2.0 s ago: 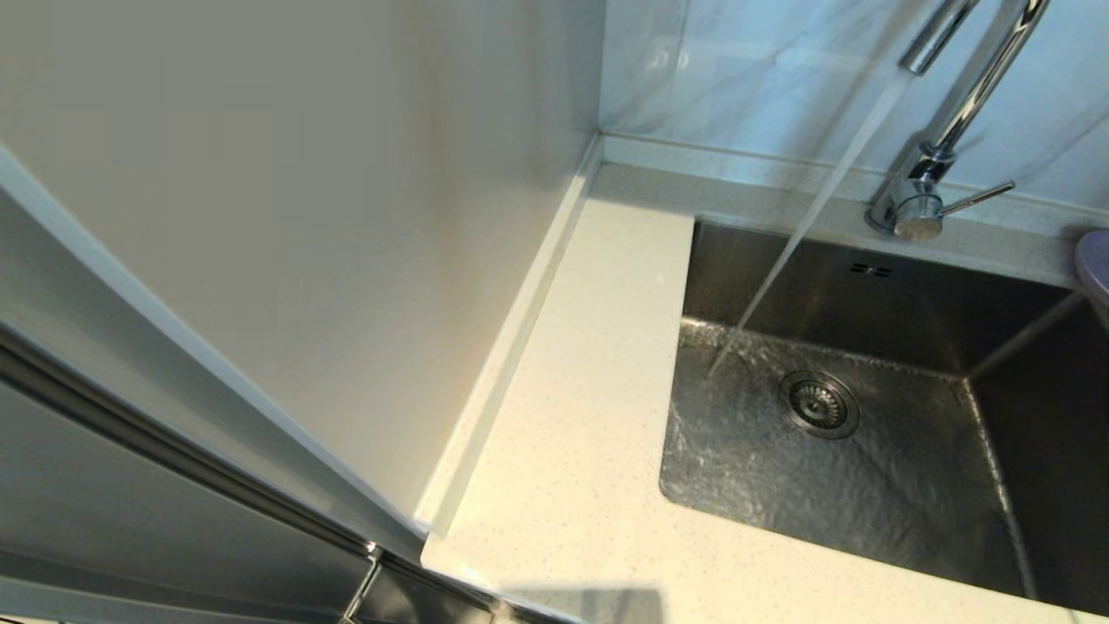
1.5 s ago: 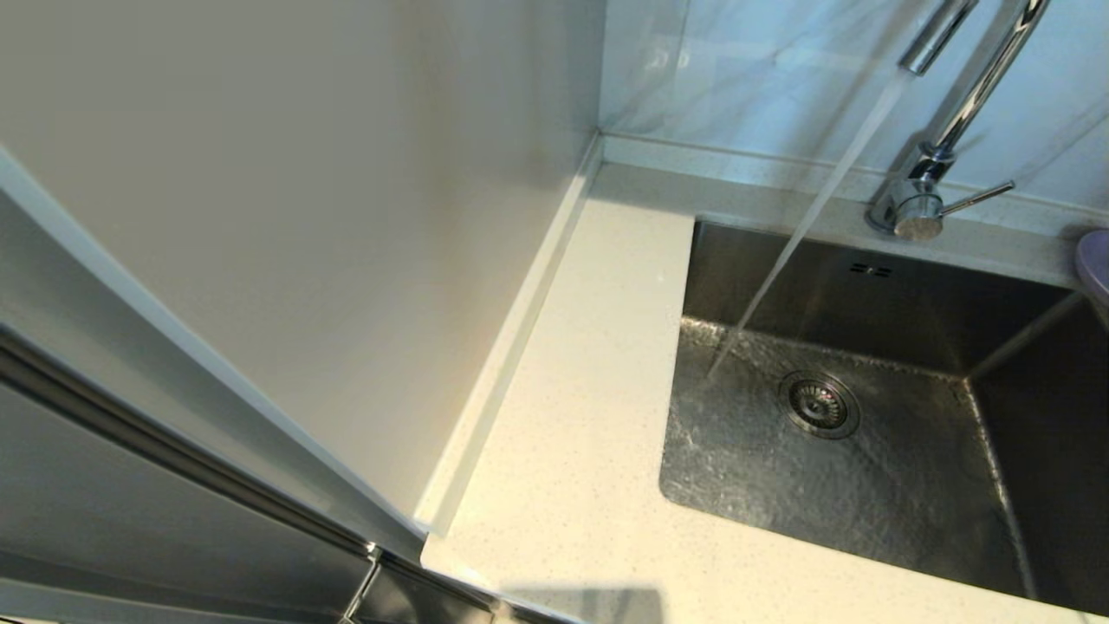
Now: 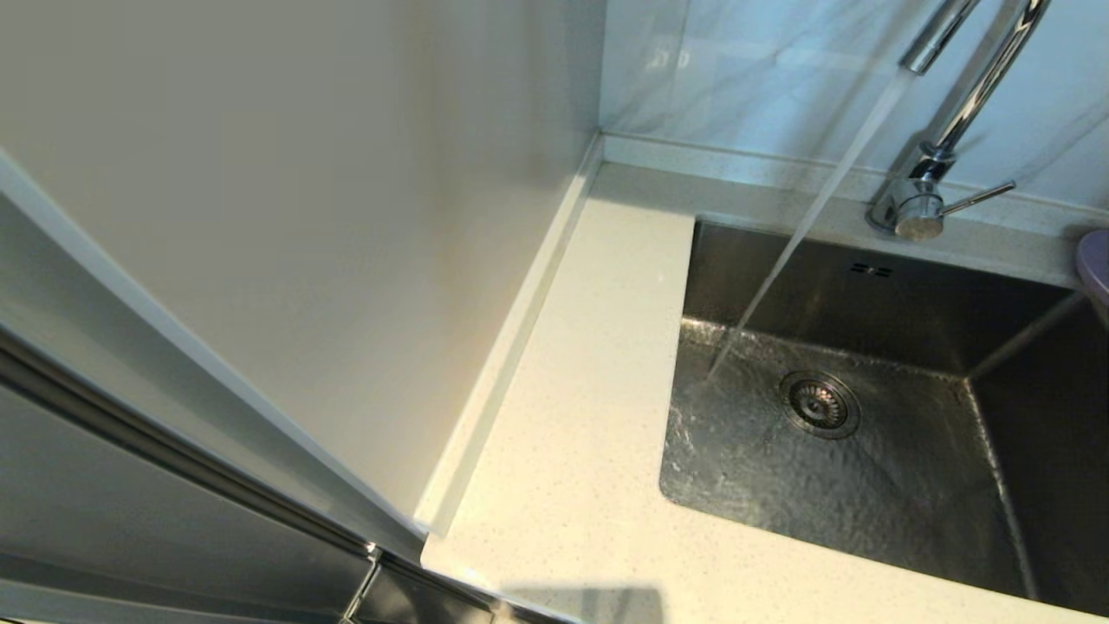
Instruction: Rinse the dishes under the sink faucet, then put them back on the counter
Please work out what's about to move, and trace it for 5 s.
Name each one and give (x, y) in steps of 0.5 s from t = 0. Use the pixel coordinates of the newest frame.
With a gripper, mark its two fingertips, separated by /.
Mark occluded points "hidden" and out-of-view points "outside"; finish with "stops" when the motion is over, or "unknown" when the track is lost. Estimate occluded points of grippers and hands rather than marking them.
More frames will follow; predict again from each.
pale pink bowl: hidden hidden hidden hidden hidden hidden hidden (1076, 288) (1026, 292) (970, 274) (941, 257)
robot's right gripper: outside outside outside outside outside outside outside (1107, 315)/(1106, 314) (1031, 318)/(1030, 317) (969, 304)/(968, 303) (891, 249)/(892, 249)

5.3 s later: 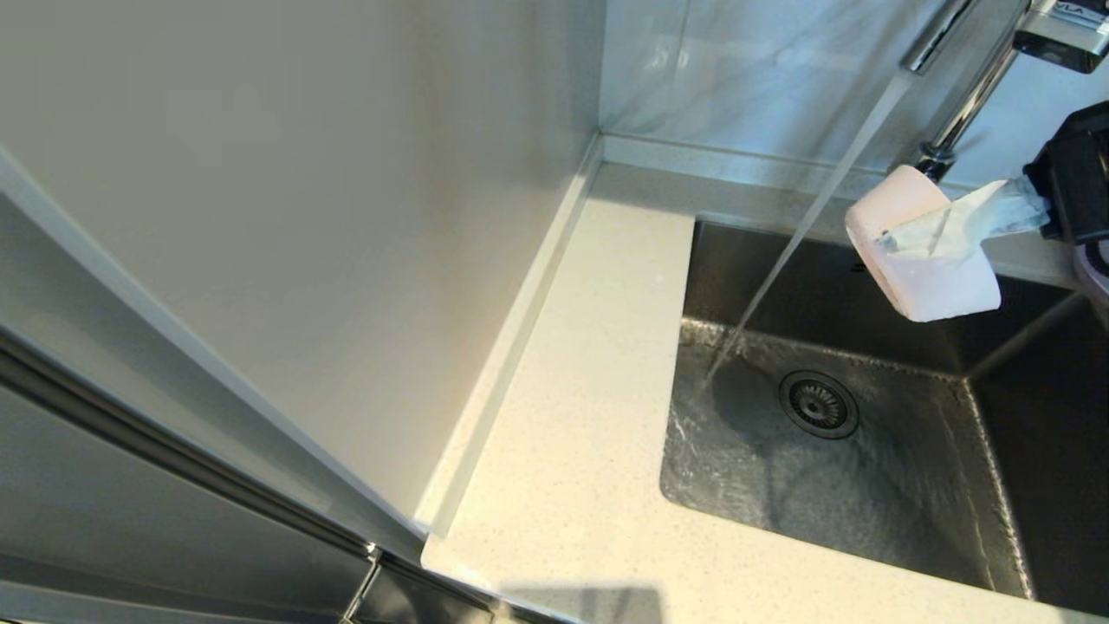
pale pink bowl: (922, 246) (881, 211) (839, 192) (830, 192) (861, 196) (902, 202) (940, 226) (971, 273) (985, 297) (954, 287) (919, 231)
robot's right gripper: (883, 248)/(884, 248) (841, 209)/(842, 209) (805, 194)/(806, 194) (795, 193)/(797, 193) (798, 197)/(800, 197) (845, 199)/(847, 199) (903, 212)/(904, 212) (932, 265)/(934, 265) (945, 259)/(947, 260) (921, 250)/(922, 252) (890, 167)/(890, 169)

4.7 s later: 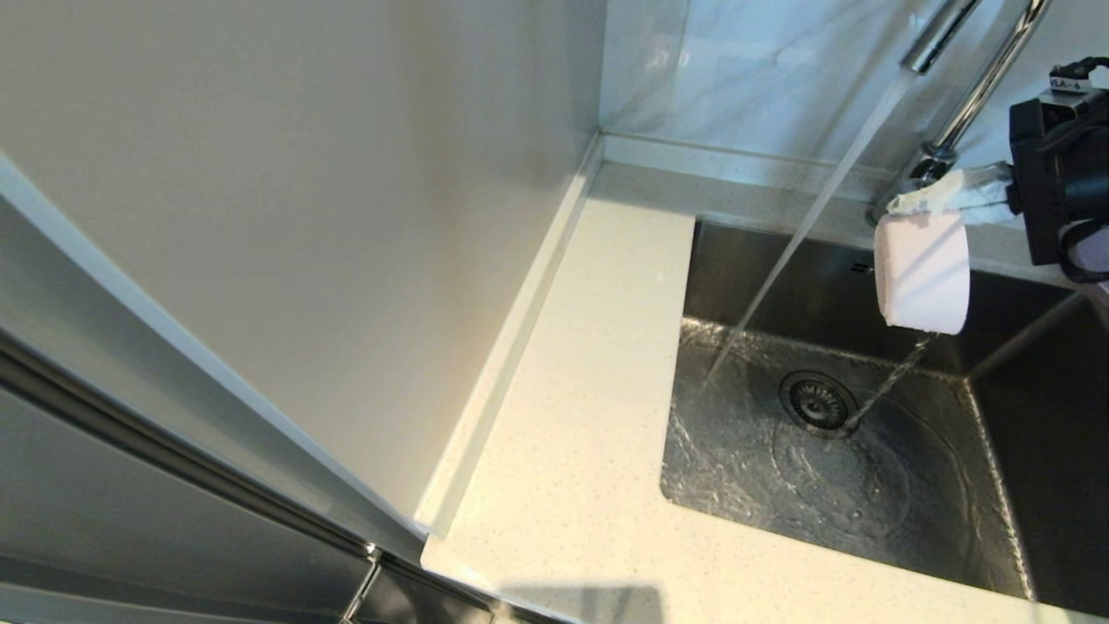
pale pink bowl: (922, 270) (917, 201) (927, 198) (906, 202) (887, 206) (933, 199) (1016, 205) (1046, 227) hidden hidden hidden
robot's right gripper: (893, 221)/(894, 223) (907, 146)/(907, 149) (918, 141)/(918, 144) (895, 140)/(895, 143) (868, 146)/(868, 149) (890, 144)/(890, 147) (1025, 145)/(1025, 148) (1022, 157)/(1021, 161) (1082, 243)/(1084, 245) outside outside

